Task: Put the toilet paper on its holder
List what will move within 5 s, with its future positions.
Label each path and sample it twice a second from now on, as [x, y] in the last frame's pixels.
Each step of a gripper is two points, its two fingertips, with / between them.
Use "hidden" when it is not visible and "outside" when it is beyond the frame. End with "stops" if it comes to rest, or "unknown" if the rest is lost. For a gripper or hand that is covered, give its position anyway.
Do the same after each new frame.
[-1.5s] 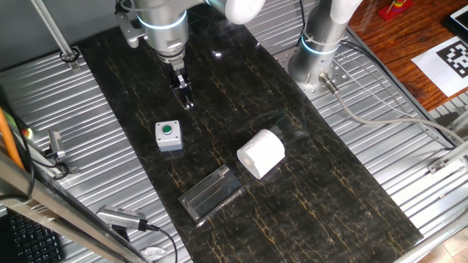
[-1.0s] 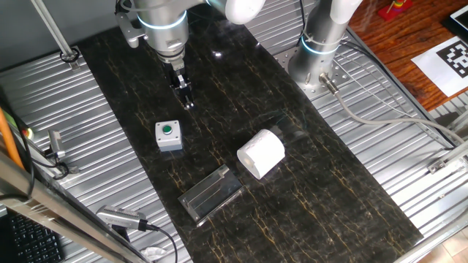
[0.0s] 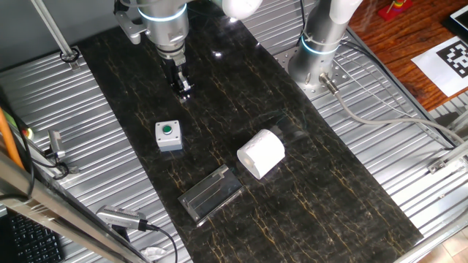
gripper: [183, 101]/[178, 95] [180, 98]/[180, 98] [180, 98]/[180, 98] [180, 98]/[180, 98] [180, 98]/[180, 98] [180, 98]/[180, 98] [181, 98]/[181, 98] [184, 108]/[184, 108] stops

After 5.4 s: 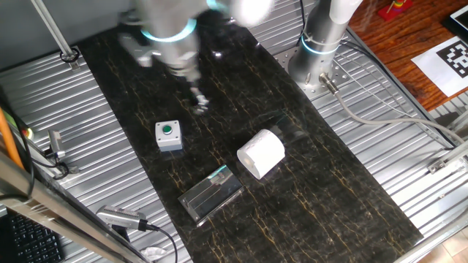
gripper: [199, 110]/[199, 110] [235, 127]/[228, 121] [252, 136]/[239, 124] [252, 137]/[238, 124] [251, 138]/[238, 125] [273, 141]/[254, 125] [279, 151]/[256, 130] [272, 156]/[252, 140] [267, 160]/[247, 144] stops

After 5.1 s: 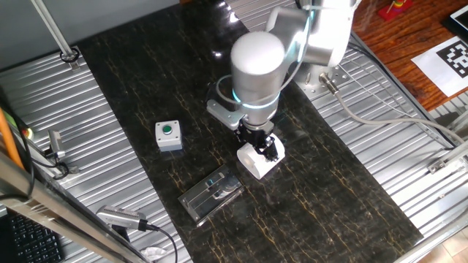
white toilet paper roll: [261, 153] [261, 153] [261, 153] [261, 153] [261, 153] [261, 155] [256, 155] [252, 156] [249, 158] [247, 161] [246, 161]
gripper: [268, 160]/[243, 142] [269, 159]/[243, 142] [269, 159]/[243, 142] [270, 158]/[244, 141] [272, 160]/[246, 143] [268, 161]/[247, 145] [264, 161]/[245, 147] [258, 162]/[240, 148] [256, 165]/[238, 151] [253, 169]/[235, 154] [253, 168]/[235, 154]

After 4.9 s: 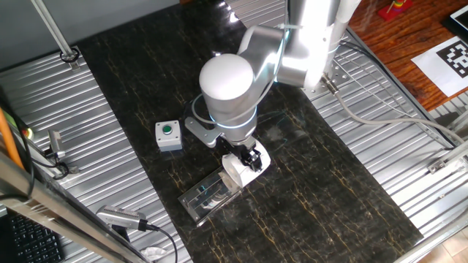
white toilet paper roll: [246, 161] [246, 161] [246, 161] [246, 161] [238, 165] [230, 169] [222, 175] [216, 183] [211, 188] [207, 190] [205, 192]
gripper: [254, 168]/[235, 153] [253, 169]/[235, 154] [253, 169]/[235, 154] [253, 169]/[235, 154] [249, 169]/[231, 154] [239, 175]/[220, 160] [229, 182]/[211, 167] [223, 191]/[205, 176] [217, 196]/[198, 180] [214, 199]/[196, 183] [213, 200]/[194, 185]

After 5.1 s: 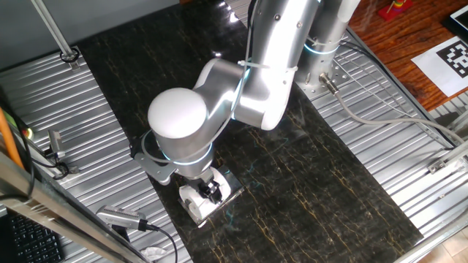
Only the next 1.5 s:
gripper: [213, 199]/[193, 185] [214, 198]/[191, 181] [218, 189]/[190, 170] [234, 175]/[214, 159]

